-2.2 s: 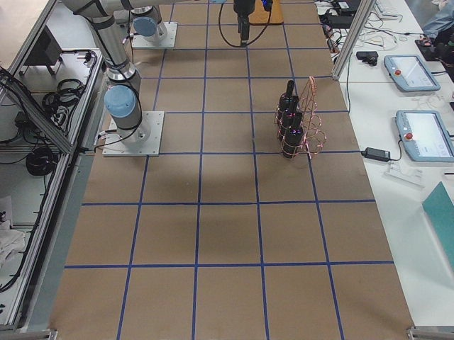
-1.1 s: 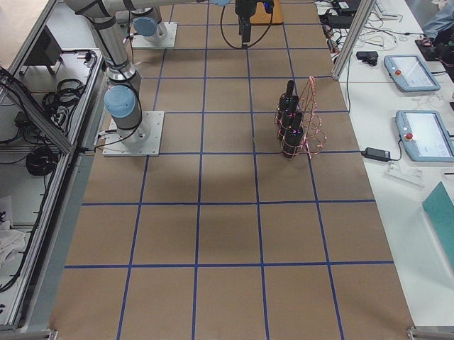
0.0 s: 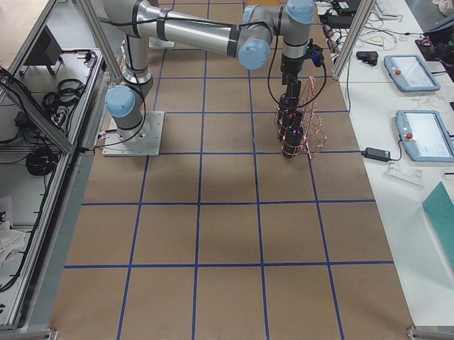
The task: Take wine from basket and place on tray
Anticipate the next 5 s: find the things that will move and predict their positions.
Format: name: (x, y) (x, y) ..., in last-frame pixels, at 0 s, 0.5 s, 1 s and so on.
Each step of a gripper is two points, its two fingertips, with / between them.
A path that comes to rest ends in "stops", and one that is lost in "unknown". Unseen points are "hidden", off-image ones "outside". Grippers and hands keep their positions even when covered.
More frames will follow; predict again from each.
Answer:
dark wine bottle: (290, 121) (290, 121) (290, 121) (284, 113) (276, 102) (268, 92) (255, 78) (243, 64) (239, 55) (234, 47) (231, 42)
robot's right gripper: (285, 84)/(291, 100) (291, 89)/(296, 106) (292, 95)/(297, 110) (294, 100)/(295, 106) (297, 82)/(299, 88) (278, 61)/(280, 67) (257, 57)/(257, 62) (245, 36)/(244, 40) (237, 23)/(236, 27) (233, 20)/(232, 23) (232, 18)/(231, 22)

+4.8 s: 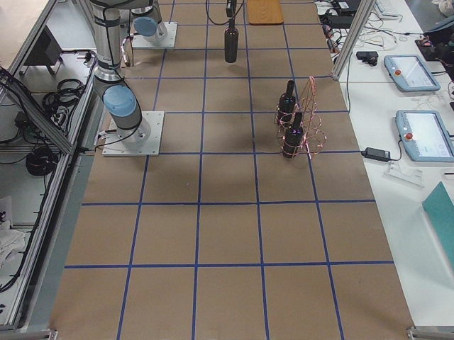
robot's right gripper: (233, 19)/(232, 23) (231, 17)/(230, 21) (231, 15)/(229, 19) (231, 15)/(229, 19) (231, 15)/(229, 19) (231, 15)/(229, 19) (231, 15)/(229, 19) (231, 13)/(227, 20) (231, 6)/(225, 17) (239, 5)/(233, 17) (248, 16)/(245, 29)

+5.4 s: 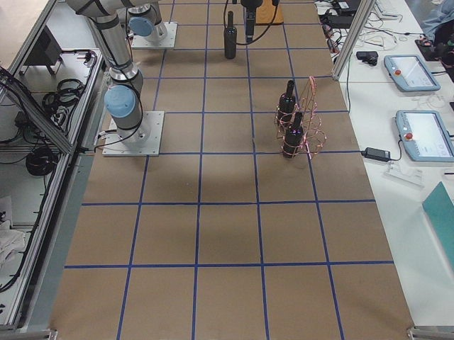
dark wine bottle: (230, 40) (230, 40) (231, 39) (233, 37) (235, 35) (244, 24) (259, 7) (263, 5) (267, 3) stops
robot's left gripper: outside/(235, 4) (233, 8)/(233, 17) (232, 14)/(232, 21) (232, 15)/(232, 21) (233, 17)/(233, 20) outside/(245, 1) outside outside outside outside outside

